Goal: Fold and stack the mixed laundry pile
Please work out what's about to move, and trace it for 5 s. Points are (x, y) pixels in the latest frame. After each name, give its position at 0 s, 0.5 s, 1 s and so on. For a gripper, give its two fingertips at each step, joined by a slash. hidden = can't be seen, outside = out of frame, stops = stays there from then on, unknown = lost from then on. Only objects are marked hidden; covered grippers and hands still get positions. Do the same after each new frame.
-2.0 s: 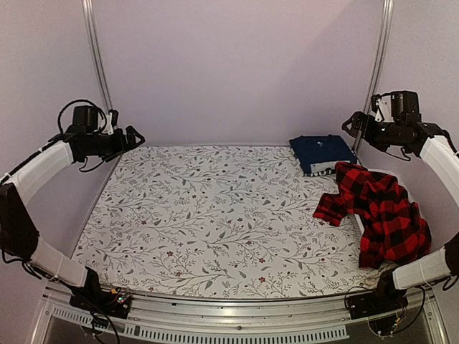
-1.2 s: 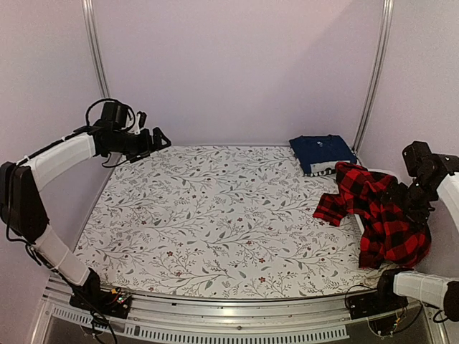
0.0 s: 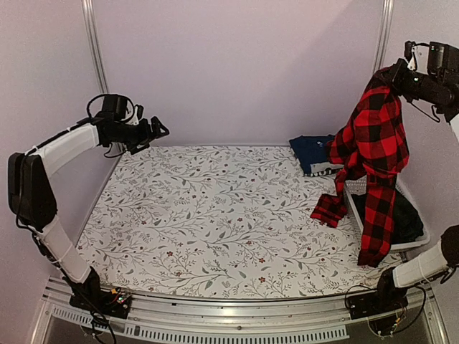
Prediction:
red and black plaid shirt: (371, 158) (277, 119) (241, 187) (227, 216) (227, 214) (228, 203) (227, 202) (228, 202) (231, 203) stops
robot's left gripper: (149, 145)/(168, 132) (132, 136)/(150, 121) (125, 134)/(143, 118) (145, 170)/(163, 157) (155, 213)/(168, 204) (186, 200)/(186, 200) (206, 170)/(216, 167) (183, 180)/(198, 176) (168, 199)/(181, 196) (176, 204)/(188, 200) (189, 215)/(203, 213)
robot's right gripper: (375, 73)/(375, 74) (255, 35)/(255, 35) (265, 103)/(269, 112) (266, 172)/(278, 177) (243, 227)/(257, 227) (246, 177)/(260, 181) (256, 171)/(272, 176) (212, 194)/(232, 195) (230, 222)/(234, 220) (280, 192)/(281, 192) (278, 185)/(279, 185)

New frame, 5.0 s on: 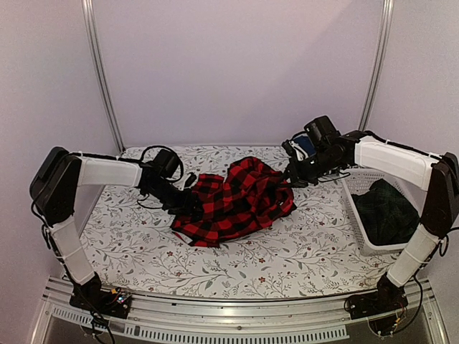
red and black plaid shirt: (234, 204) (238, 199) (221, 158) (212, 163) (213, 181) (214, 200) (215, 211) (215, 211) (218, 213) (219, 216) (219, 217)
robot's left gripper: (189, 214)/(203, 212) (200, 209)/(200, 209) (145, 107)/(145, 107) (155, 80)/(155, 80) (209, 149)/(209, 149) (209, 142)/(209, 142) (209, 139)/(209, 139) (207, 135)/(207, 135) (204, 122)/(209, 119) (178, 186)/(193, 183) (214, 204)/(231, 208)
robot's right gripper: (278, 185)/(279, 186) (274, 159)/(274, 160) (232, 77)/(233, 78) (298, 145)/(302, 149) (276, 174)/(287, 168) (243, 195)/(251, 188) (240, 205)/(251, 193) (233, 208)/(243, 197) (240, 200)/(240, 199) (245, 189)/(245, 189) (245, 187)/(245, 187)

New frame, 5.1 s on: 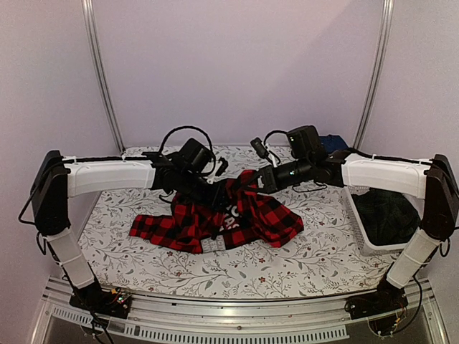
red and black plaid shirt: (219, 217) (219, 201) (226, 200) (235, 202) (239, 203) (240, 203) (240, 175) (227, 138) (208, 110) (224, 137) (228, 146)
robot's left gripper: (218, 202)/(229, 204) (200, 110)/(207, 109) (163, 183)/(186, 180) (176, 230)/(195, 234) (196, 230)/(208, 240) (206, 234)/(216, 245) (191, 172)/(191, 172) (132, 57)/(132, 57) (81, 22)/(81, 22) (125, 67)/(125, 67) (142, 36)/(142, 36)
robot's right gripper: (245, 187)/(245, 187) (250, 191)/(250, 191) (267, 151)/(267, 151) (288, 130)/(288, 130) (295, 128)/(296, 128) (295, 129)/(295, 129) (304, 120)/(304, 120) (310, 34)/(310, 34) (321, 18)/(321, 18) (305, 53)/(305, 53) (301, 44)/(301, 44)

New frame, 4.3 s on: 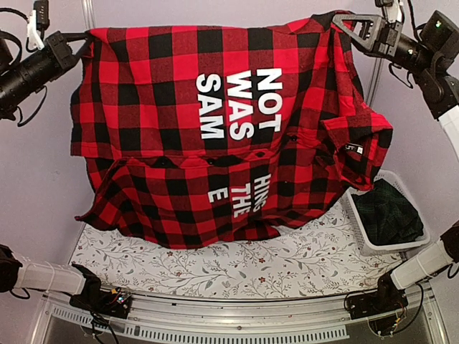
red and black plaid shirt: (222, 133) (226, 142) (230, 152) (233, 159) (228, 162) (223, 195) (223, 209) (225, 212) (229, 215) stops
robot's left gripper: (97, 38)/(97, 38) (145, 74)/(145, 74) (123, 32)/(123, 32) (146, 145)/(146, 145) (132, 145)/(132, 145) (109, 197)/(125, 181) (144, 189)/(164, 177) (162, 221)/(170, 219) (145, 193)/(151, 189) (153, 203)/(158, 200) (150, 199)/(151, 199)
robot's right gripper: (329, 21)/(329, 21) (295, 62)/(295, 62) (313, 22)/(313, 22) (284, 144)/(284, 144) (293, 128)/(293, 128) (309, 195)/(317, 203) (281, 178)/(289, 185) (277, 215)/(285, 219) (291, 215)/(299, 219) (289, 225)/(297, 228) (288, 221)/(296, 227)

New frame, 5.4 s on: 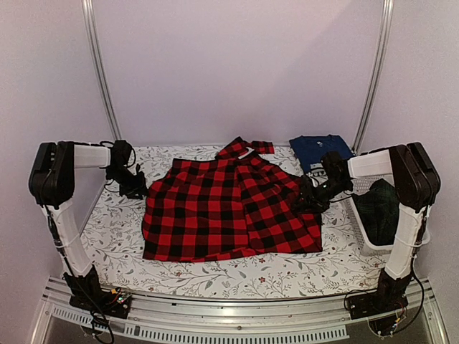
red and black plaid shirt: (230, 208) (230, 208) (230, 208) (230, 208) (230, 208) (231, 208) (232, 210) (234, 212) (234, 212) (233, 214) (228, 230)
robot's left gripper: (142, 197)/(148, 195) (165, 172)/(177, 166) (230, 203)/(240, 198) (244, 214)/(253, 209) (252, 206)/(253, 205) (252, 195)/(252, 195) (253, 257)/(253, 257) (235, 236)/(246, 237) (193, 179)/(204, 174) (175, 189)/(182, 187) (153, 211)/(161, 209)
robot's right gripper: (293, 206)/(302, 211) (287, 187)/(295, 190) (293, 216)/(302, 220) (289, 212)/(297, 216) (290, 212)/(290, 212) (297, 201)/(297, 201) (310, 251)/(311, 251) (301, 223)/(309, 229) (272, 173)/(281, 178) (276, 185)/(284, 189) (286, 216)/(294, 220)

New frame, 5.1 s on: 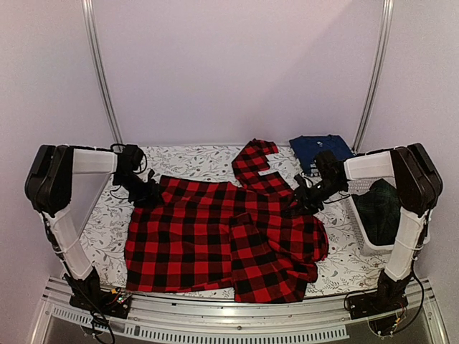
robot's left gripper: (151, 206)/(163, 202) (155, 167)/(168, 162) (225, 194)/(235, 195) (241, 208)/(253, 211) (249, 219)/(254, 221) (230, 231)/(230, 231) (207, 240)/(219, 252) (165, 157)/(183, 154) (151, 158)/(169, 151) (148, 159)/(165, 152) (157, 164)/(169, 158)
robot's right gripper: (287, 208)/(295, 212) (282, 174)/(291, 177) (283, 190)/(292, 194) (280, 195)/(289, 200) (280, 205)/(289, 209) (279, 207)/(288, 211) (285, 187)/(294, 191) (283, 153)/(292, 156) (275, 159)/(285, 161) (267, 164)/(275, 166) (271, 159)/(271, 159)

